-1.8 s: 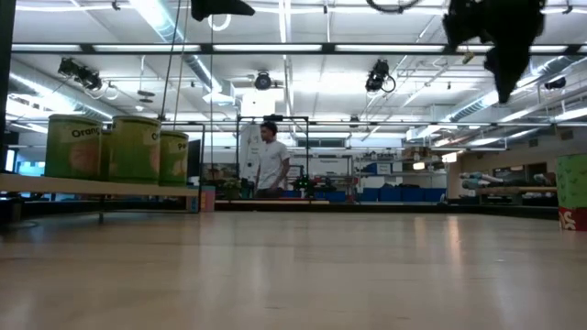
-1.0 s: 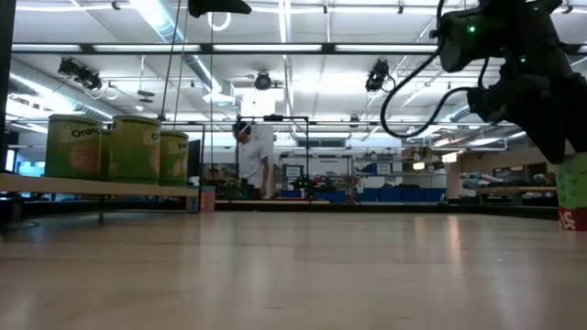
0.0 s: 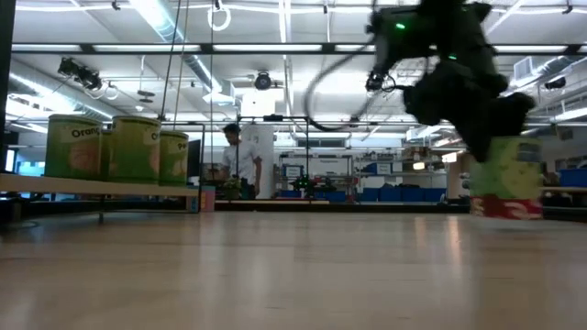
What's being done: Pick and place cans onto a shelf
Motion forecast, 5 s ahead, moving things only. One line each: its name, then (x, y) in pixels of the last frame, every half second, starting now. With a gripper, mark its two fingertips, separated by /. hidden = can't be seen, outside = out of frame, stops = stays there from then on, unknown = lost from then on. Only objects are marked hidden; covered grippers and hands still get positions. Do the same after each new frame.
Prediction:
green and red sauce can: (506, 179) (401, 183) (316, 186) (316, 188) (312, 188) (291, 188) (269, 188) stops
robot's left gripper: outside outside outside outside (189, 10)/outside (189, 29)/outside (229, 76)/(231, 47) (272, 135)/(281, 111) (276, 150)/(286, 134) (273, 138)/(284, 125) (273, 144)/(291, 129)
robot's right gripper: (481, 161)/(510, 166) (328, 146)/(348, 155) (311, 165)/(314, 171) (325, 86)/(323, 108) (363, 159)/(356, 156) (322, 143)/(322, 146) (414, 53)/(413, 59) (428, 21)/(429, 31) (445, 59)/(445, 68) (444, 63)/(444, 73) (443, 62)/(443, 72)

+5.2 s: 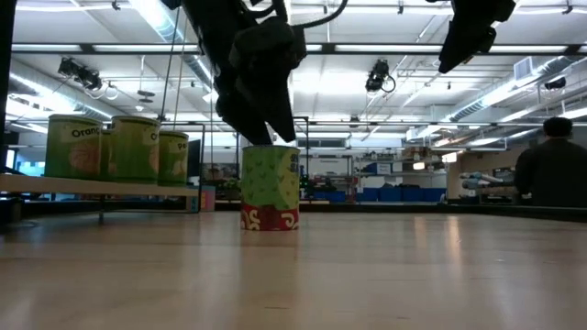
green and red sauce can: (270, 188) (267, 188) (285, 117) (234, 33) (127, 28) (51, 71) (30, 114) (39, 104) (28, 110) (31, 120) (41, 132)
robot's left gripper: (271, 154)/(292, 140) (264, 186)/(286, 181) (288, 159)/(295, 149) outside (156, 22)/outside (71, 78)/(44, 57) (55, 115)/(25, 106) (71, 98)/(48, 90) (48, 113)/(24, 104) (53, 115)/(28, 107) (70, 127)/(48, 122)
robot's right gripper: (442, 62)/(443, 72) (442, 62)/(442, 72) (443, 62)/(443, 71) (441, 59)/(439, 69) (430, 52)/(430, 63) (416, 45)/(420, 59) stops

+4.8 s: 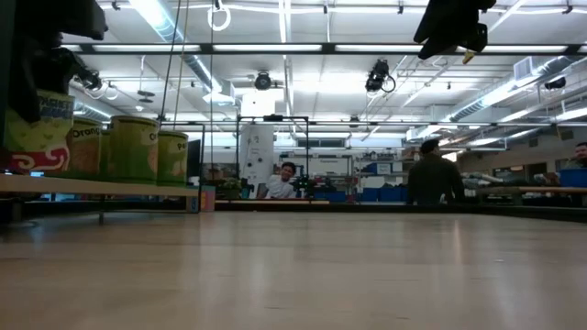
green and red sauce can: (37, 129) (47, 136) (54, 137) (55, 134) (74, 124) (90, 126) (89, 129) (88, 131) (89, 136) (92, 143) (97, 145)
robot's left gripper: (63, 125)/(37, 121) (72, 134)/(58, 129) (83, 136)/(63, 131) (78, 137)/(51, 131) (99, 121)/(76, 113) (109, 124)/(90, 118) (108, 125)/(89, 121) (106, 128)/(87, 125) (108, 131)/(89, 130) (111, 137)/(94, 138) (114, 138)/(99, 139)

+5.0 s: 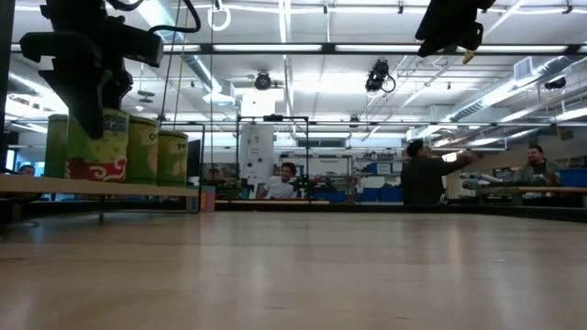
robot's left gripper: (114, 138)/(99, 139) (109, 140)/(88, 138) (110, 139)/(91, 137) (109, 140)/(89, 137) (114, 139)/(93, 138) (113, 129)/(92, 127) (125, 104)/(105, 95) (156, 5)/outside outside outside outside
robot's right gripper: (418, 40)/(421, 55) (418, 40)/(421, 55) (418, 40)/(421, 55) (418, 40)/(421, 55) (420, 39)/(422, 54) (419, 38)/(421, 54) (419, 38)/(421, 54) (421, 38)/(421, 53) (428, 31)/(425, 48) (424, 35)/(421, 50) (451, 7)/(446, 29)

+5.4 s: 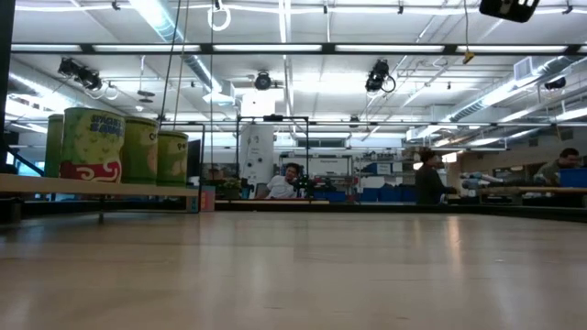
robot's right gripper: outside/(487, 2) outside/(485, 1) outside/(485, 1) outside/(485, 1) outside/(484, 1) outside outside stops

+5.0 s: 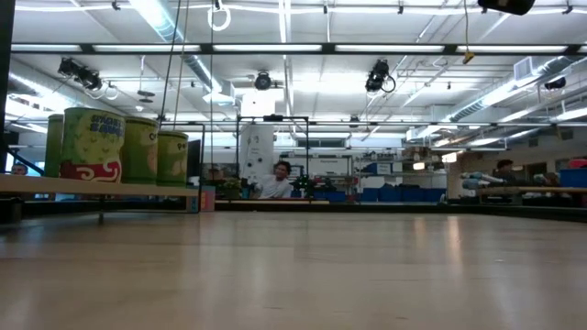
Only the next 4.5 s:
pineapple can: hidden hidden (53, 21) (0, 64) (3, 100) (19, 113) (23, 125) (25, 130) (27, 136) (21, 138)
robot's left gripper: outside outside (16, 9)/outside outside outside/(7, 100) (7, 106)/(34, 107) (11, 125)/(44, 126) (16, 129)/(51, 129) (8, 131)/(44, 133) outside/(37, 137)
robot's right gripper: outside outside outside outside outside/(441, 6) outside/(437, 11) outside/(438, 10) outside/(439, 10) outside/(443, 6) outside/(444, 4)

